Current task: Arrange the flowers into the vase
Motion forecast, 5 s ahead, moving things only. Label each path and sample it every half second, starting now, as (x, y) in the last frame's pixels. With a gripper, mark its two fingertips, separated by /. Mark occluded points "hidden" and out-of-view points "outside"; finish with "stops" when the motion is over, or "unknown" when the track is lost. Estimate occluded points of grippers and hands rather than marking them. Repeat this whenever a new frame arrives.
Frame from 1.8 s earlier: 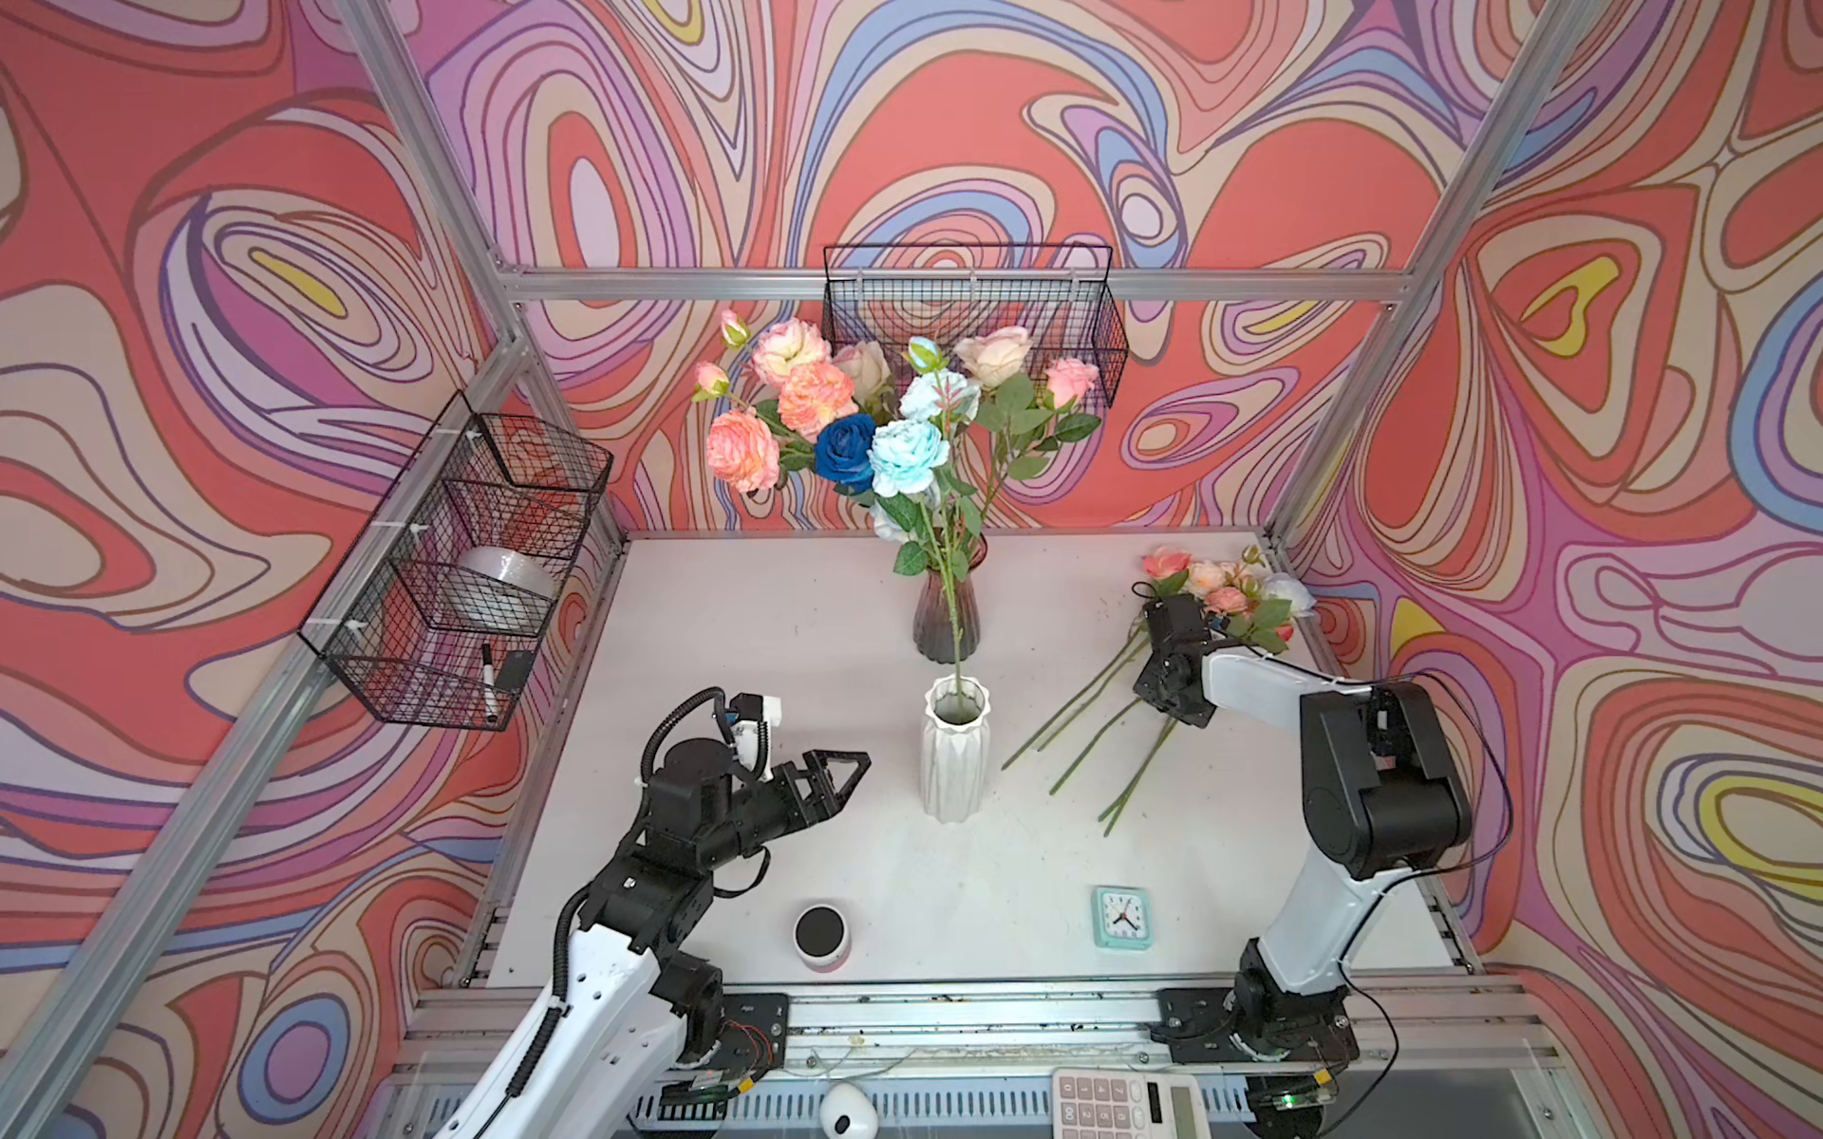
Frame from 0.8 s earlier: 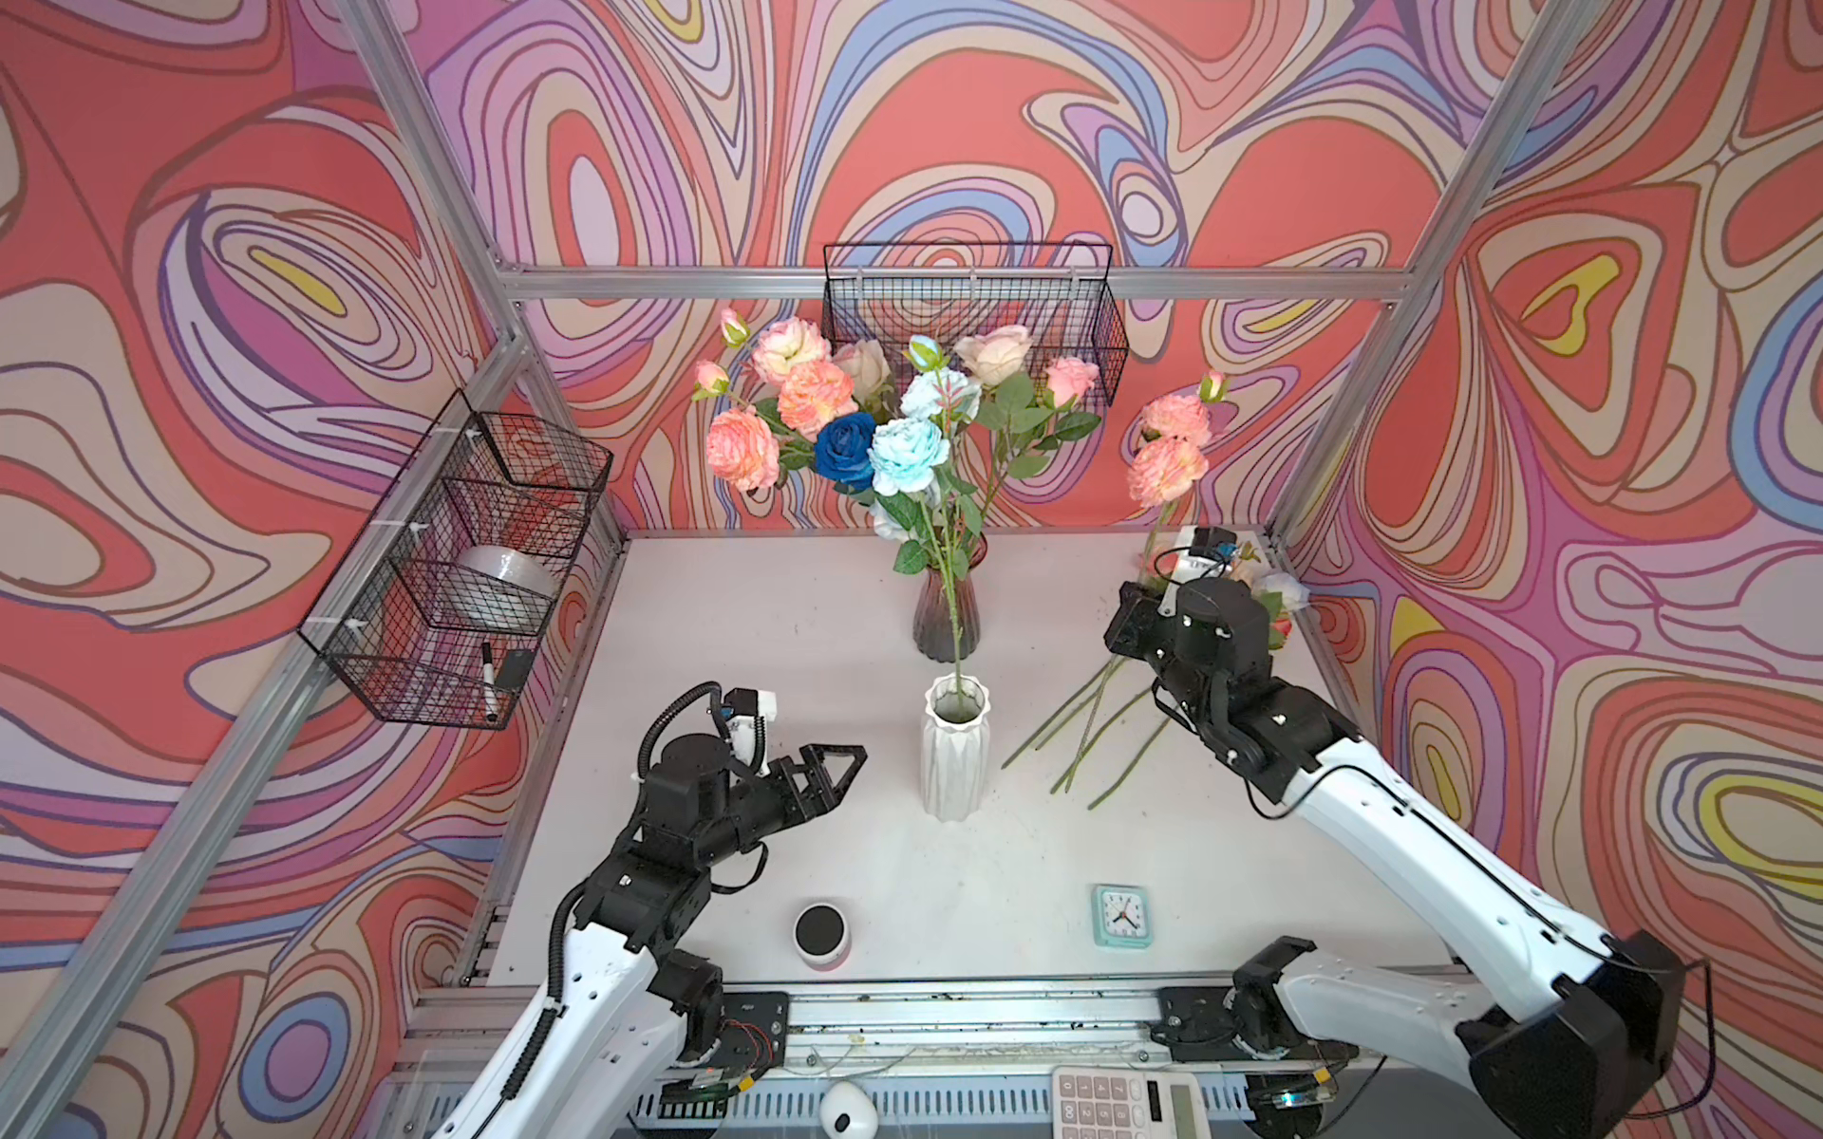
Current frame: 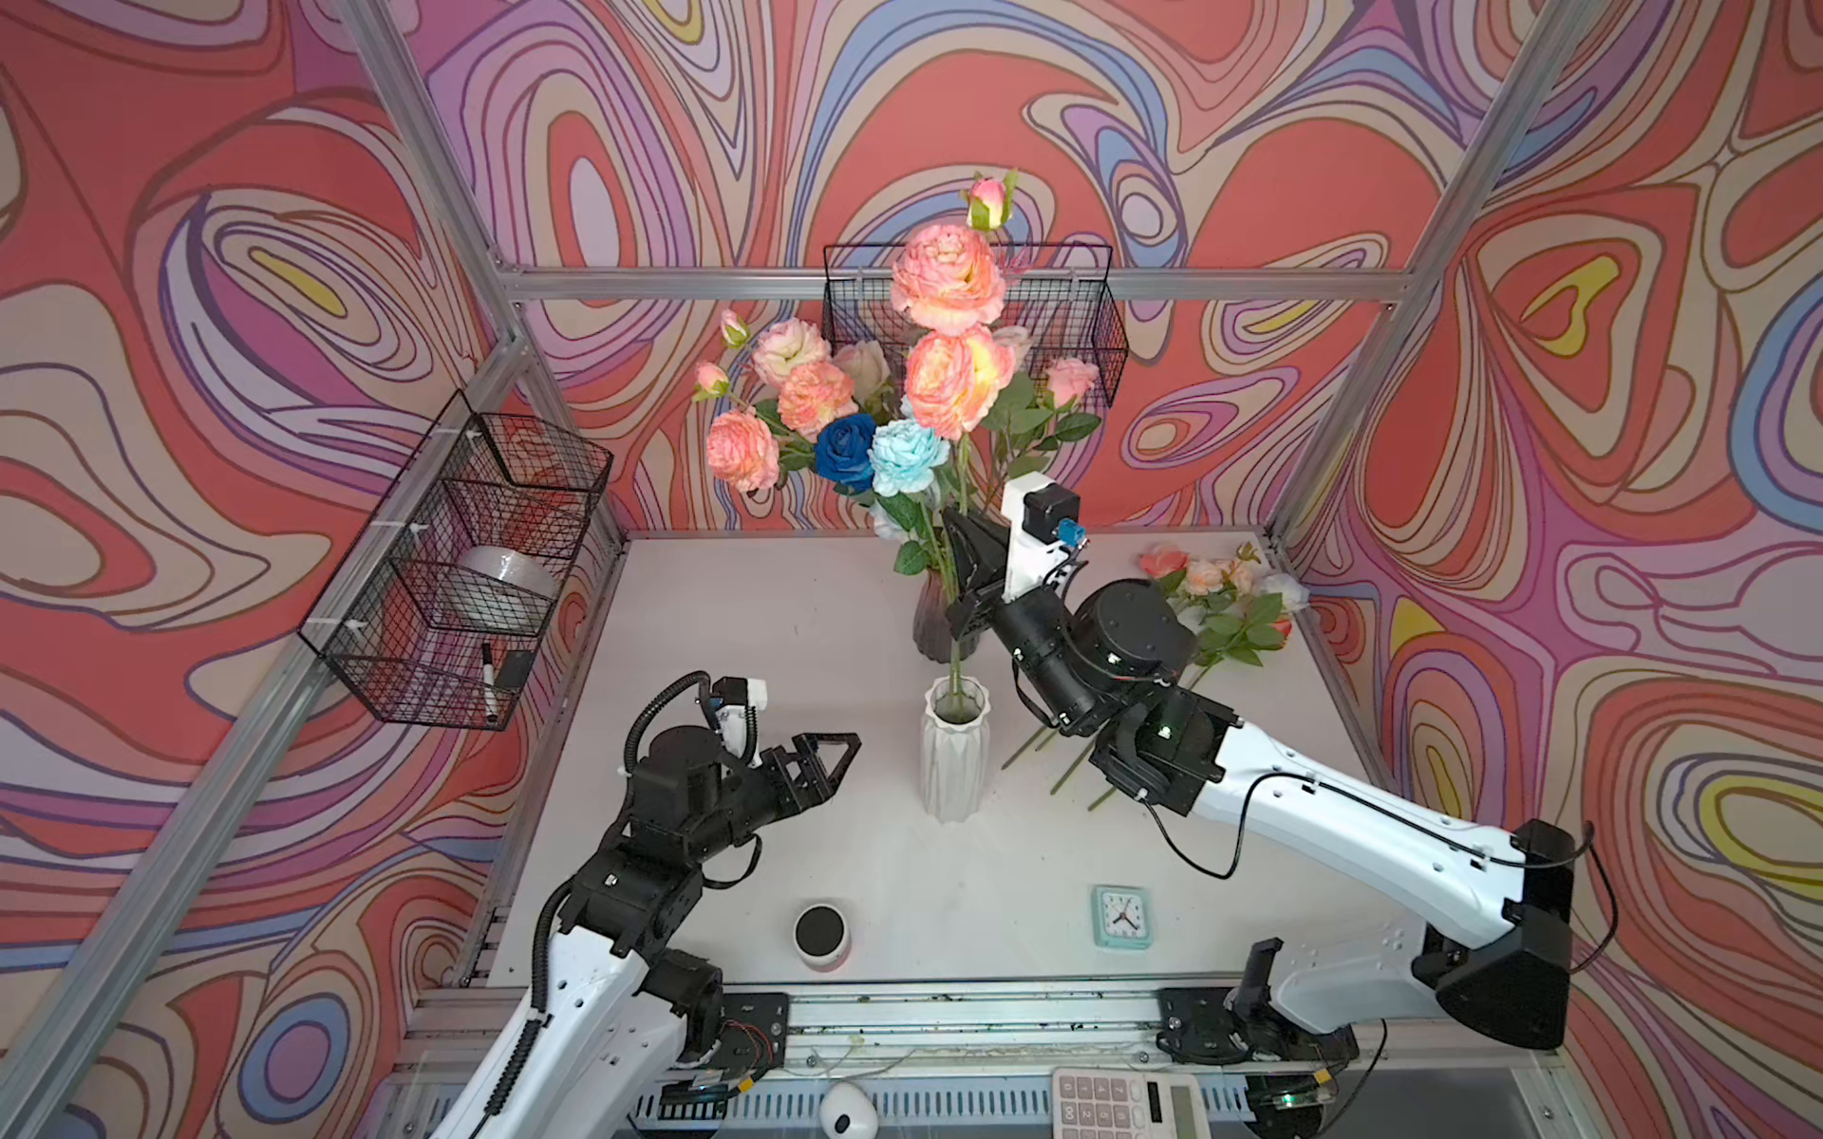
peach-pink peony stem: (957, 410) (892, 540) (885, 630) (889, 649) stops
pale blue-white rose: (1219, 666) (1219, 666) (1219, 666) (1219, 666) (1219, 666) (1219, 666) (1218, 663) (1235, 656) (1245, 613) (1224, 516) (1120, 406)
robot's right gripper: (949, 510)/(949, 510) (910, 609)/(910, 609) (922, 653)/(958, 626) (1029, 655)/(1067, 649) (1155, 698)/(1180, 712) (1178, 688)/(1196, 701) (1180, 698)/(1180, 698) (1196, 688)/(1196, 688) (1204, 650)/(1204, 650) (1178, 591)/(1178, 591) (1070, 518)/(1070, 518)

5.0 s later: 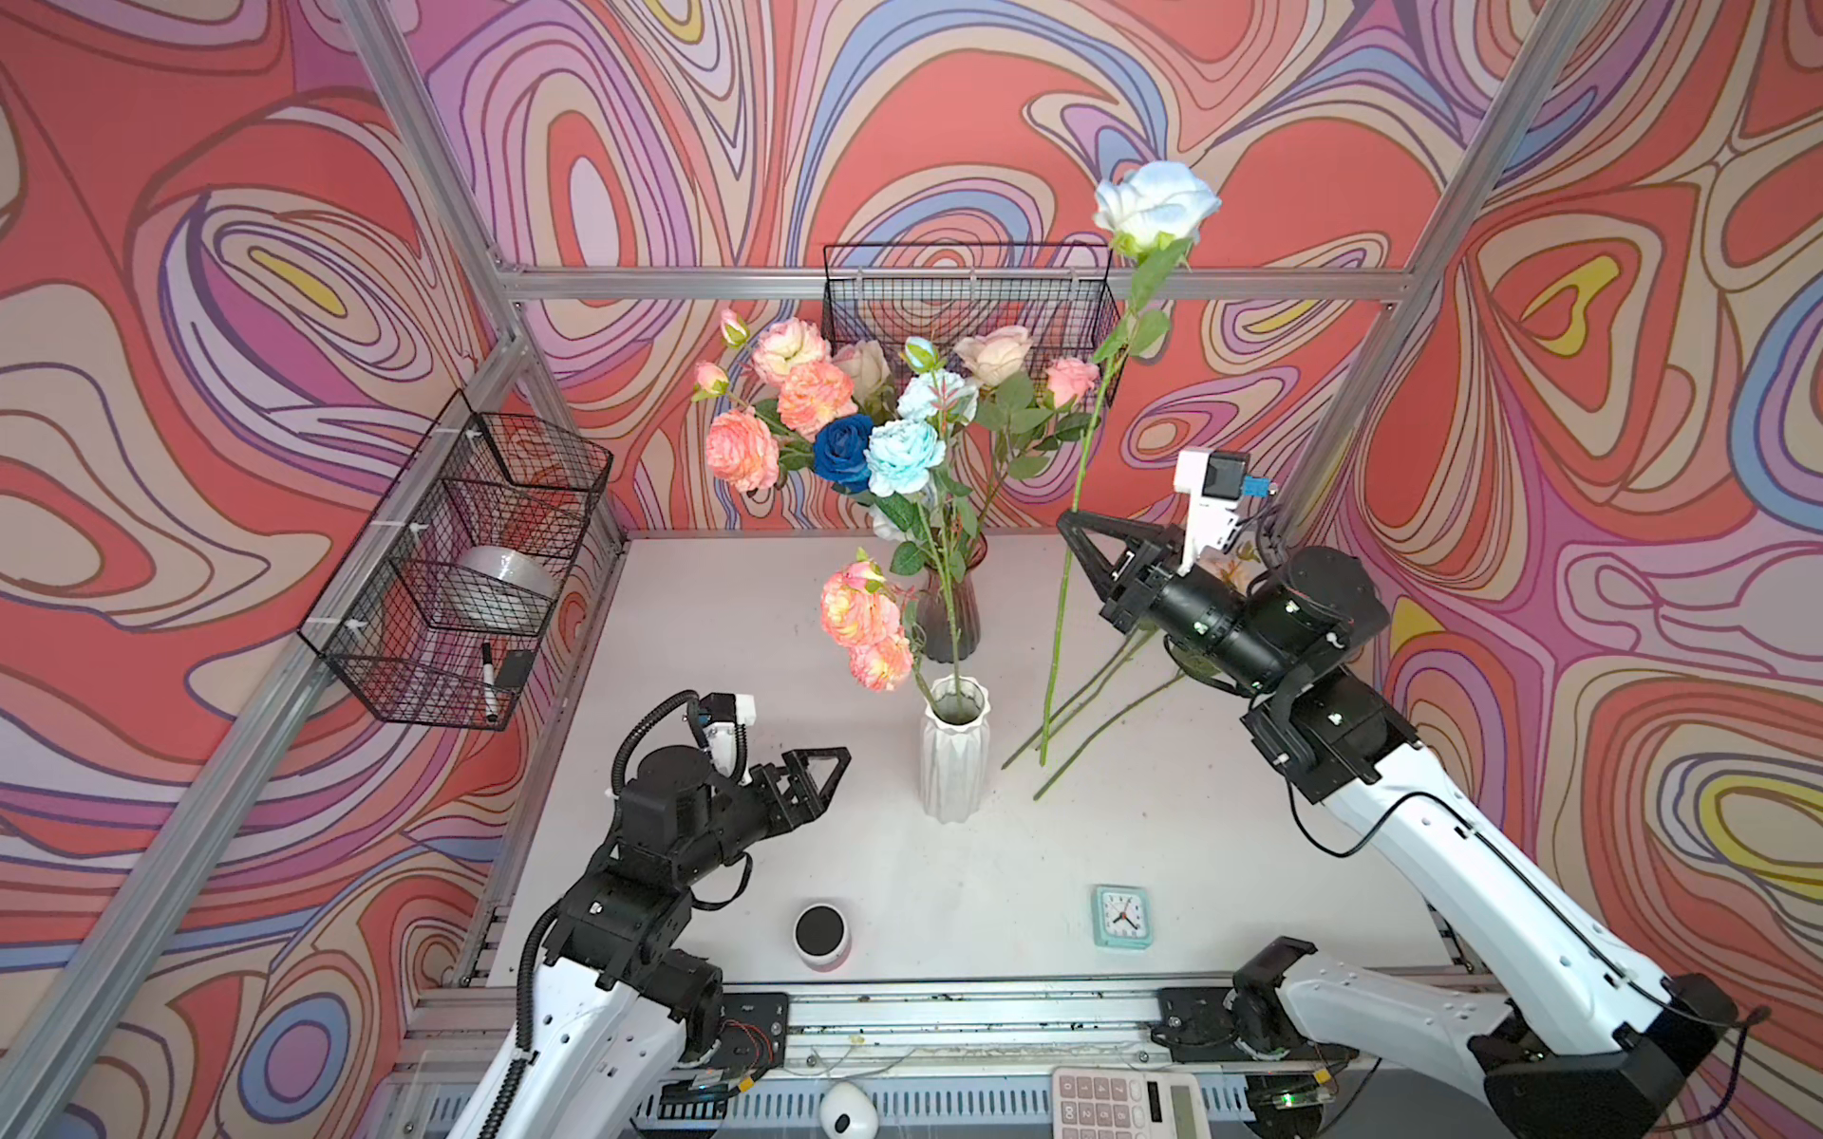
pale blue-white rose: (1111, 399) (1060, 333) (1040, 364) (995, 475) (988, 589) (988, 578) stops
robot's right gripper: (1061, 517)/(1061, 517) (980, 508)/(980, 508) (968, 513)/(968, 513) (947, 588)/(947, 588) (953, 638)/(982, 623) (990, 688)/(1018, 675) (1033, 706)/(1054, 707) (1128, 684)/(1147, 696) (1149, 685)/(1170, 699) (1157, 693)/(1161, 696) (1175, 709)/(1175, 709)

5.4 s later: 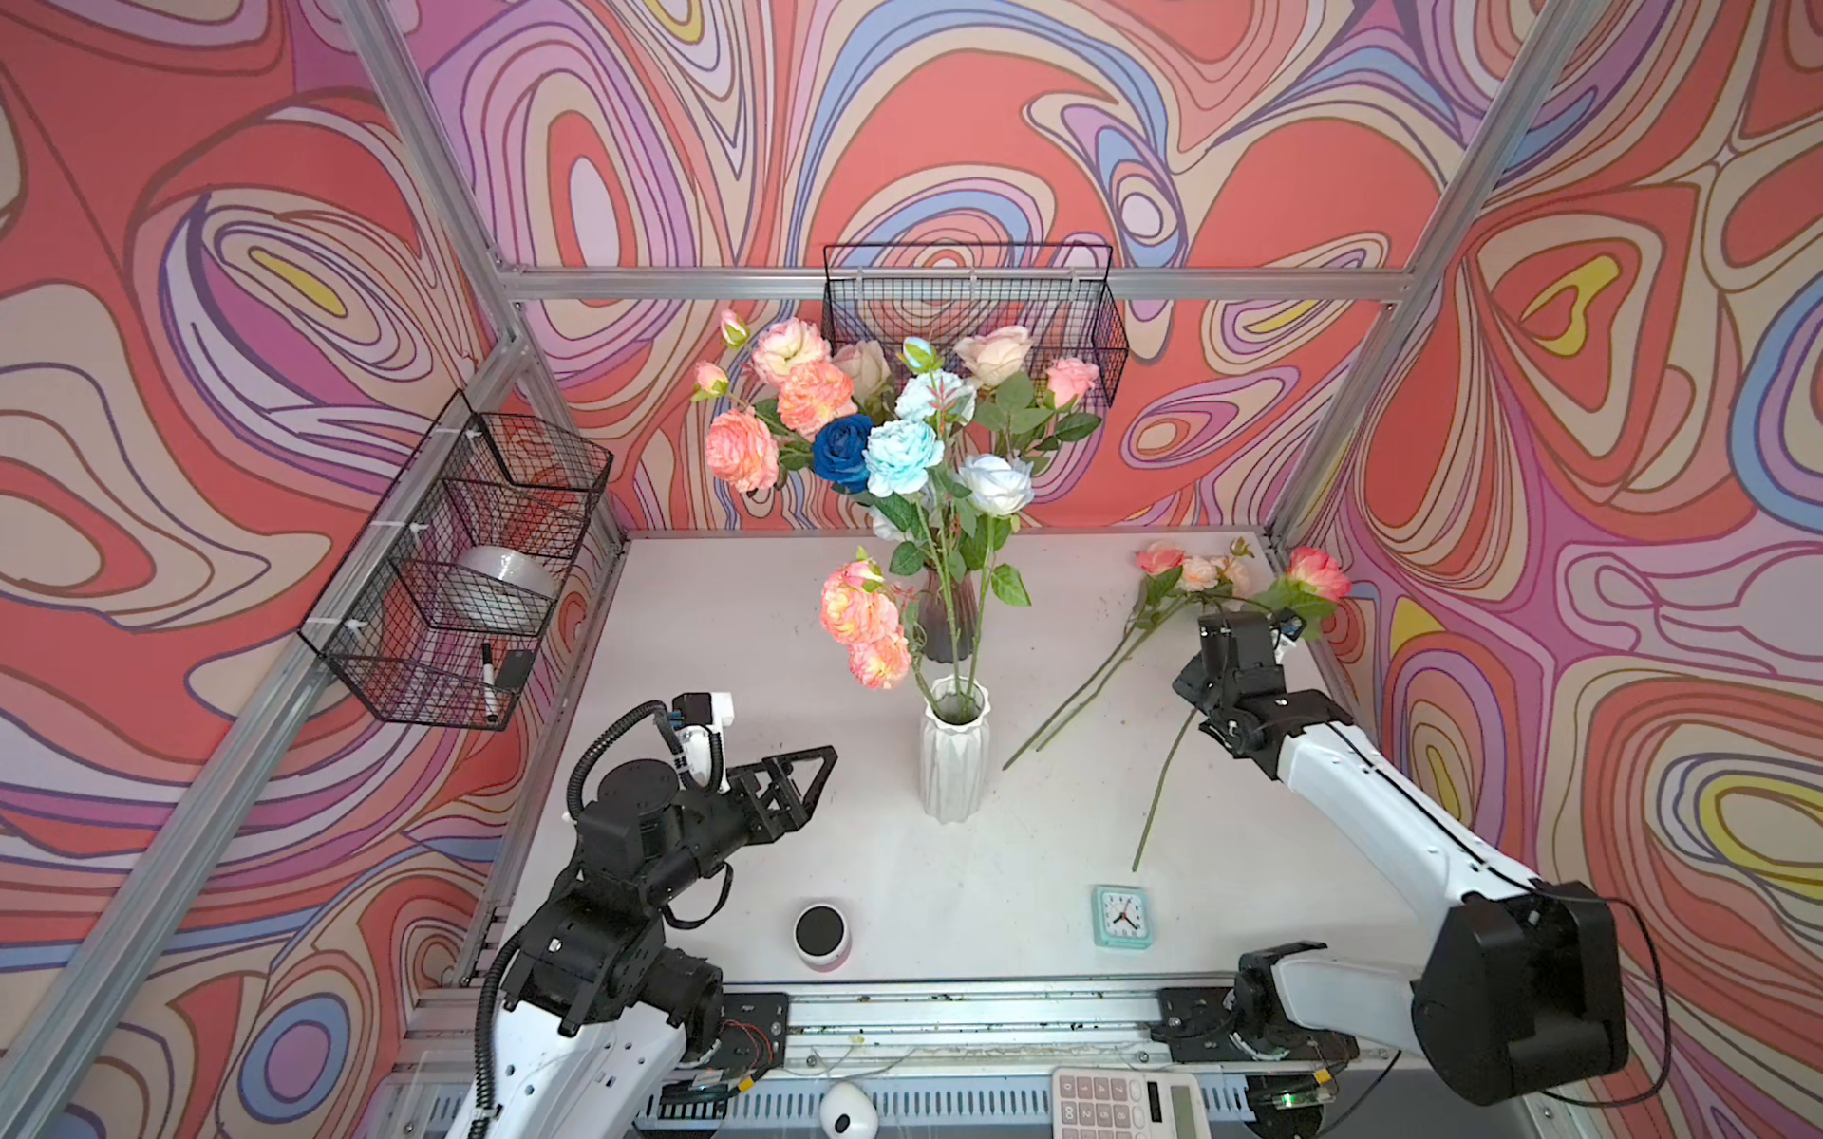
coral-red rose: (1248, 666) (1276, 558) (1105, 464) (846, 522) (831, 497) (859, 486) (994, 464) (1012, 387) (1014, 445) (998, 524) (980, 604)
robot's left gripper: (792, 764)/(833, 754) (777, 739)/(818, 752) (799, 689)/(823, 733) (843, 659)/(852, 691) (875, 697)/(879, 721) (922, 720)/(924, 724) (1001, 666)/(1005, 670) (990, 586)/(995, 589) (993, 612)/(997, 615) (950, 604)/(1003, 634) (909, 595)/(960, 640)
robot's right gripper: (1216, 679)/(1216, 679) (1221, 605)/(1221, 605) (1083, 595)/(1083, 595) (877, 701)/(877, 701) (842, 639)/(842, 639) (907, 662)/(918, 630) (1120, 662)/(1131, 640) (1118, 667)/(1129, 649) (1137, 668)/(1146, 650) (1112, 674)/(1129, 646) (1077, 668)/(1114, 660)

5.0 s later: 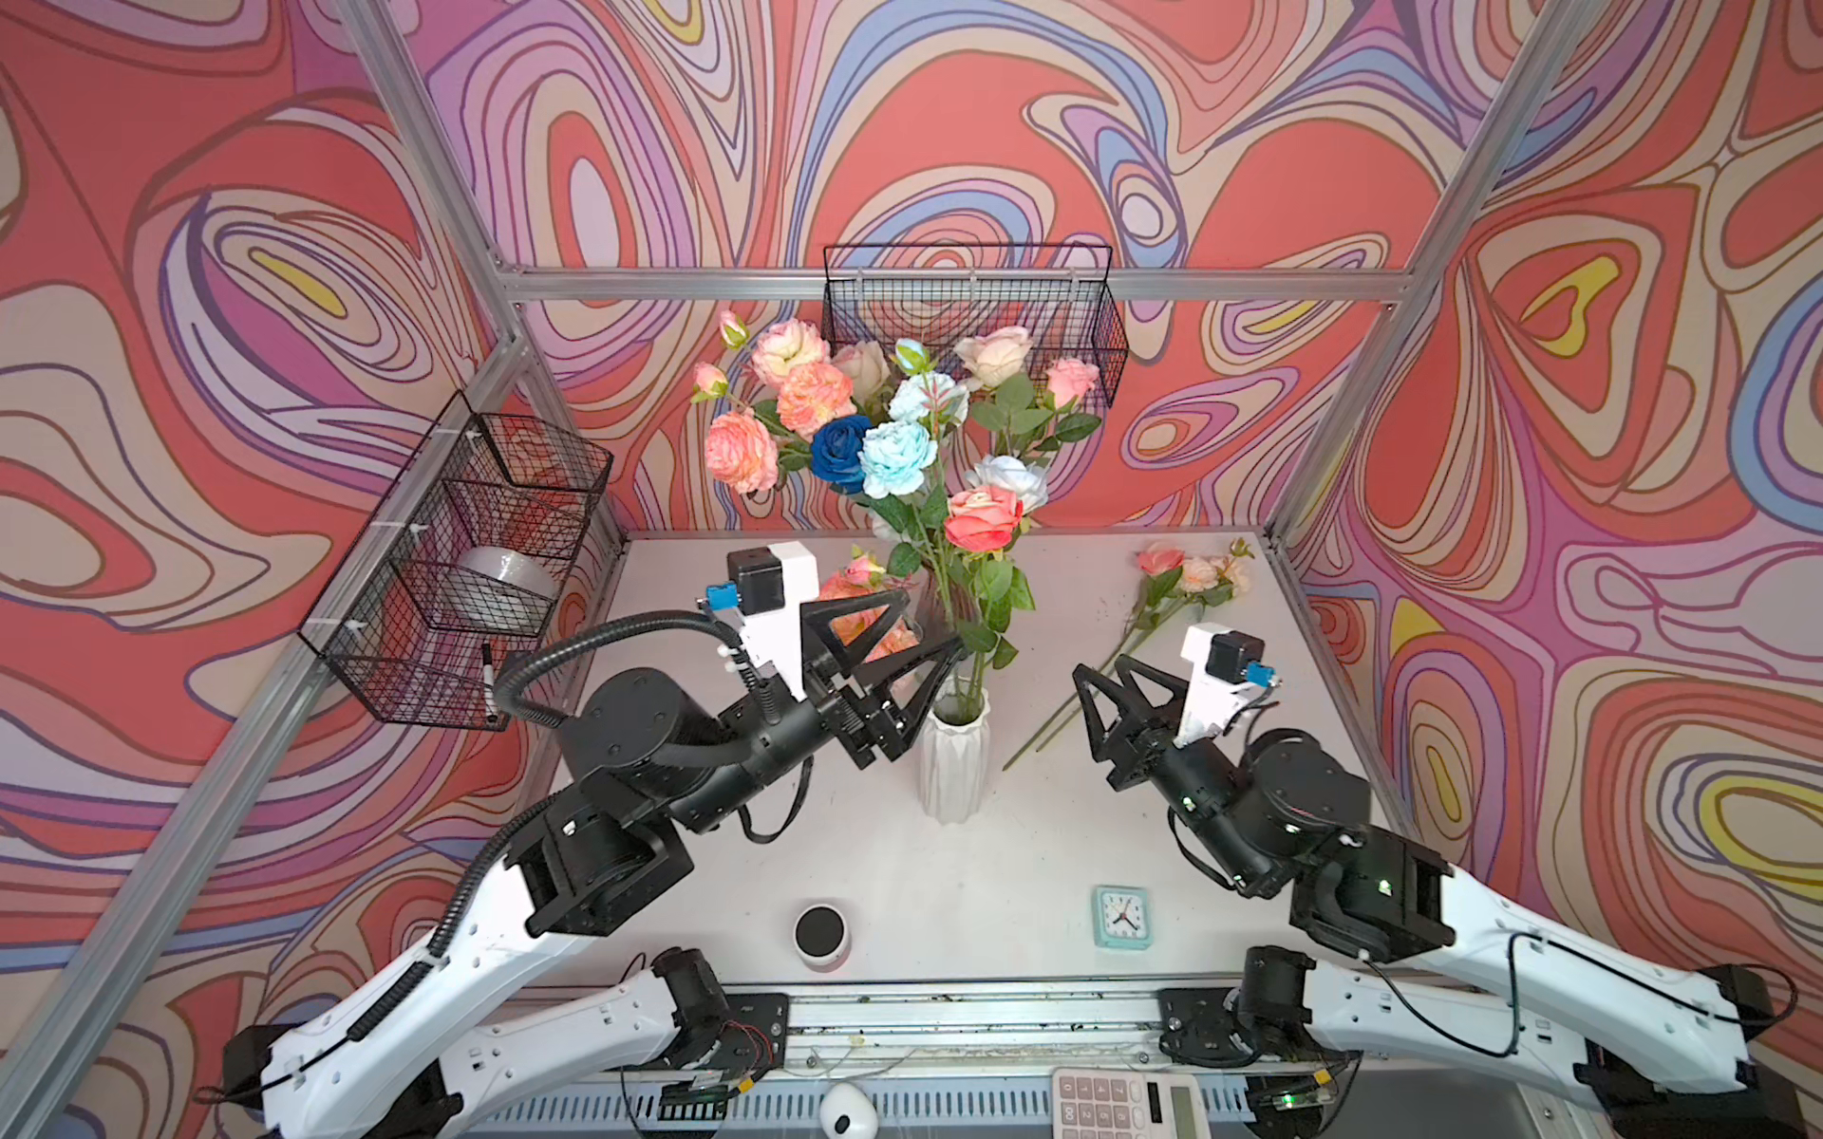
cream peony stem: (1154, 626) (1154, 626) (1154, 626) (1154, 626) (1160, 633) (1176, 651) (1214, 636) (1218, 532) (1180, 479) (1159, 463) (1142, 469)
robot's left gripper: (909, 595)/(960, 640) (787, 681)/(834, 717) (746, 741)/(791, 762) (744, 748)/(790, 768) (748, 751)/(794, 771) (758, 751)/(804, 772) (758, 739)/(803, 766) (857, 707)/(899, 754) (1024, 670)/(1058, 724) (1110, 631)/(1135, 661) (1137, 630)/(1159, 653)
robot's right gripper: (1077, 668)/(1114, 661) (1114, 647)/(1146, 661) (1116, 650)/(1134, 661) (1118, 661)/(1134, 670) (1125, 658)/(1132, 662) (1151, 689)/(1151, 689) (1191, 669)/(1191, 669) (1189, 607)/(1189, 607) (1161, 608)/(1161, 608) (1155, 631)/(1155, 631) (1153, 658)/(1153, 658)

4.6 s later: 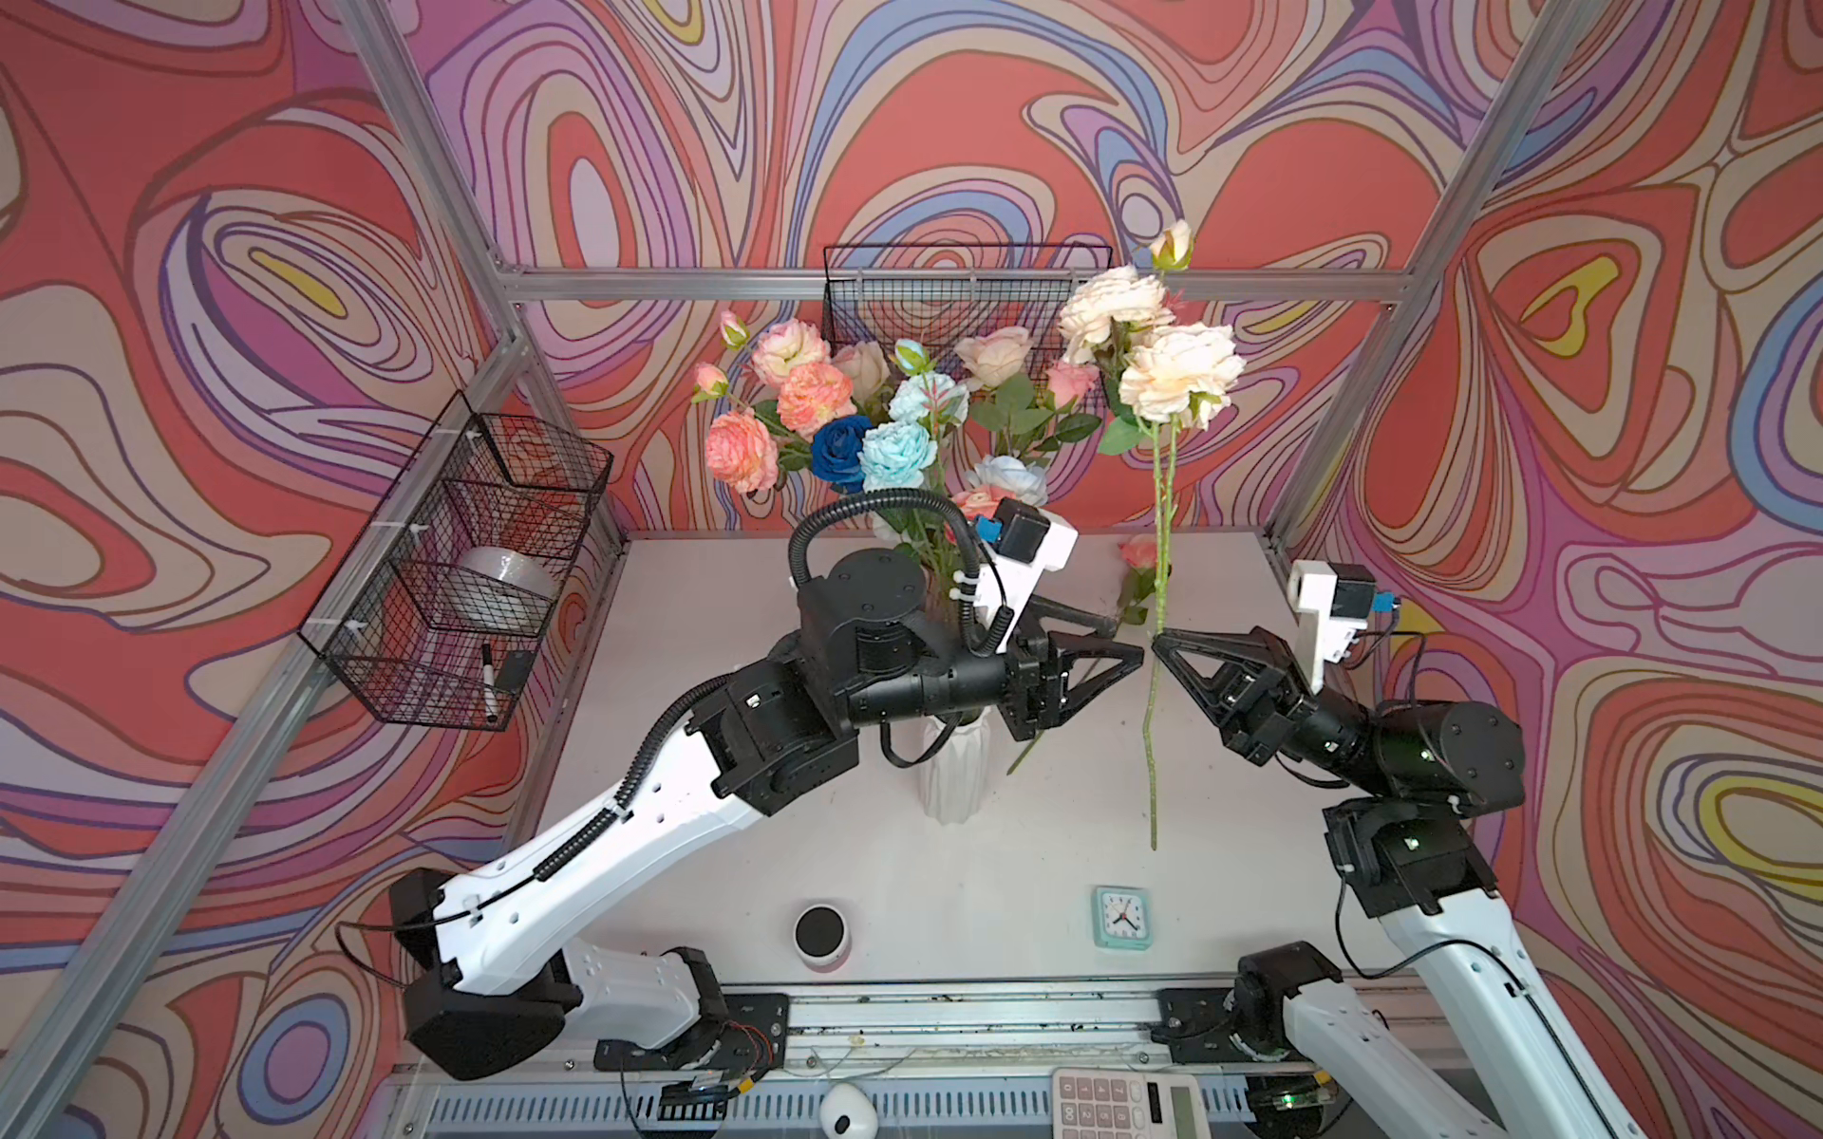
cream peony stem: (1157, 461) (1139, 470) (1130, 473) (1085, 454) (897, 347) (1017, 436) (986, 604) (994, 632) (1037, 703) (916, 718) (923, 723)
robot's left gripper: (1116, 629)/(1140, 658) (1139, 631)/(1160, 653) (1150, 642)/(1153, 646) (1109, 639)/(1113, 642) (970, 573)/(974, 578) (1003, 585)/(1007, 589) (967, 580)/(1011, 617) (894, 553)/(961, 611) (813, 656)/(872, 707) (781, 721)/(839, 744) (766, 736)/(821, 756)
robot's right gripper: (1155, 635)/(1155, 635) (1151, 661)/(1151, 661) (1136, 672)/(1136, 672) (1137, 689)/(1133, 660) (1134, 685)/(1133, 658) (1140, 691)/(1139, 663) (1142, 693)/(1140, 665) (1139, 671)/(1144, 651) (1098, 679)/(1119, 693) (1074, 668)/(1103, 683) (1079, 650)/(1107, 660)

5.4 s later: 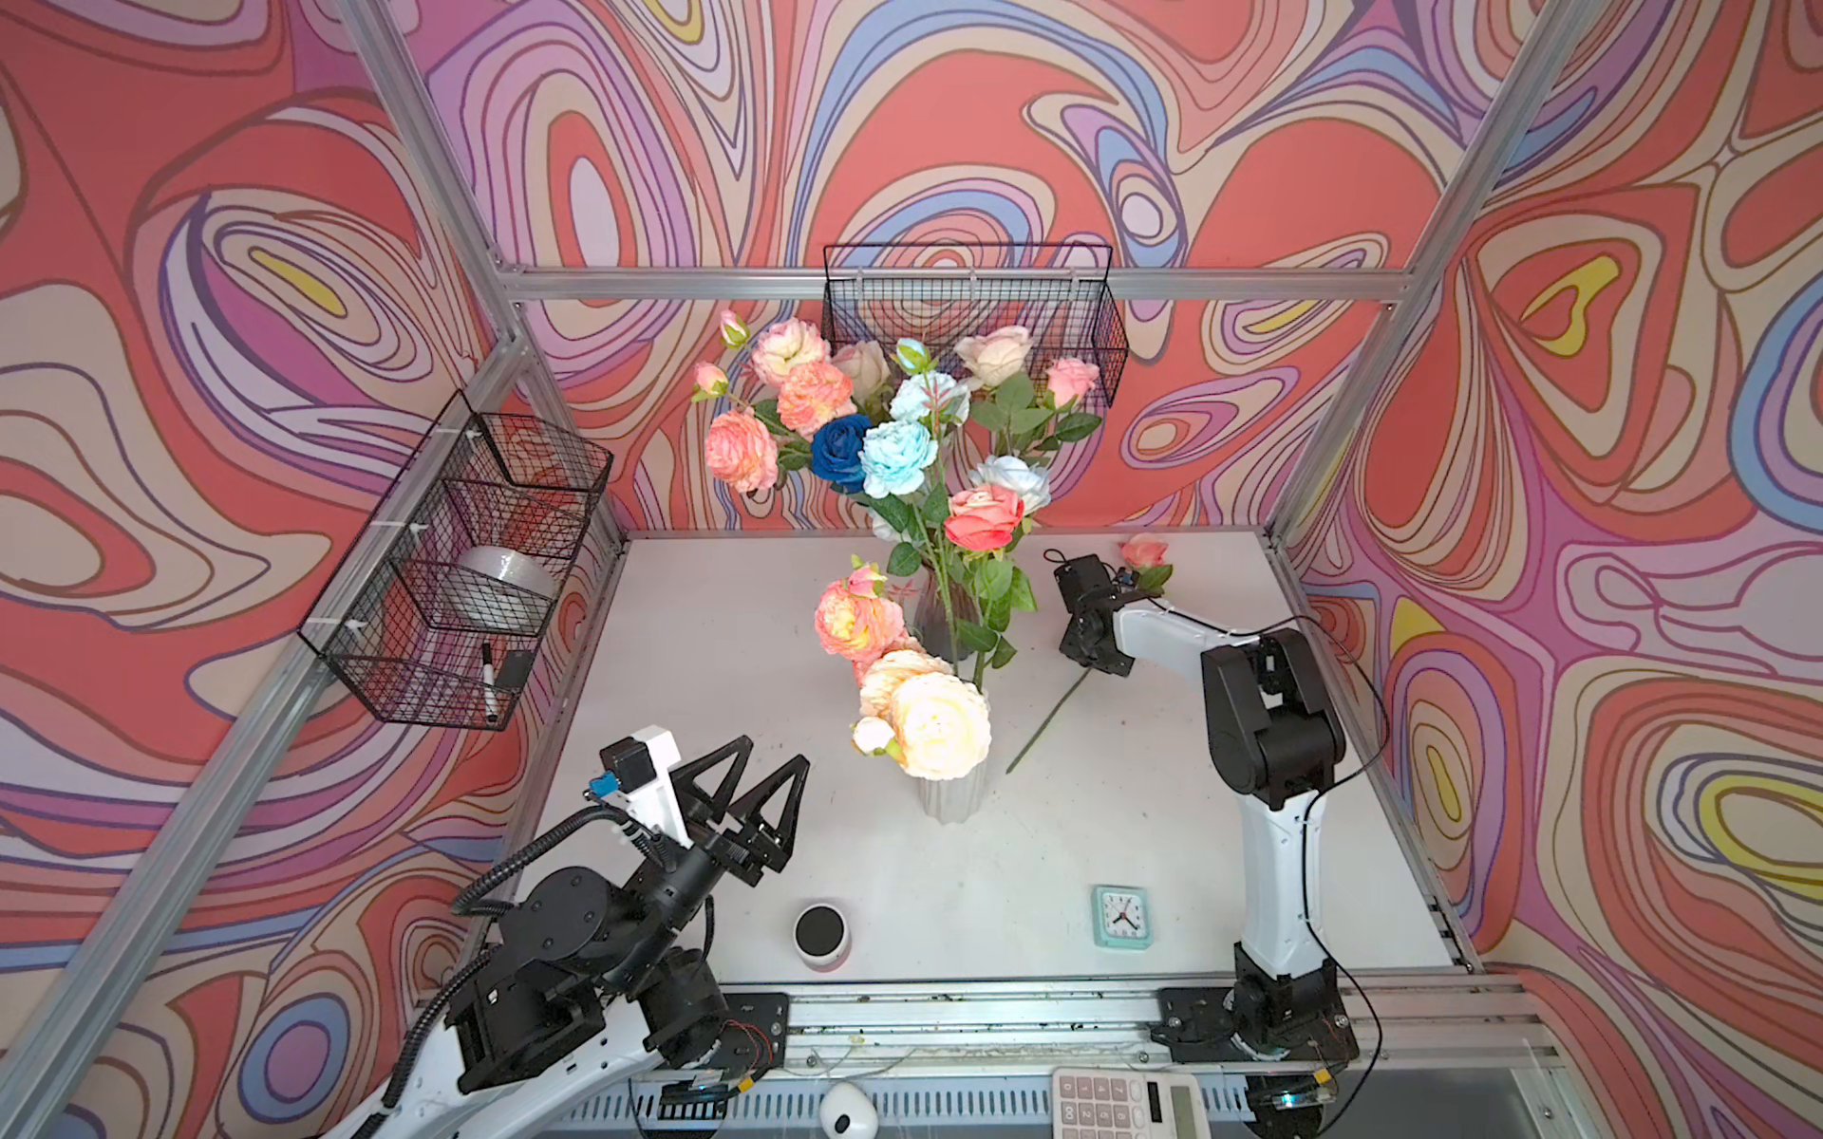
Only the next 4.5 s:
salmon-pink rose: (1108, 638) (1133, 656) (1160, 590) (1169, 514) (1101, 444) (1033, 373) (968, 383) (923, 497) (923, 592) (923, 592)
robot's right gripper: (1100, 653)/(1105, 655) (1131, 679)/(1131, 679) (1160, 623)/(1160, 623) (1156, 574)/(1156, 574) (1117, 492)/(1117, 492) (1010, 484)/(1010, 484) (972, 506)/(972, 506) (954, 590)/(955, 589) (990, 656)/(1011, 637) (1028, 670)/(1085, 660)

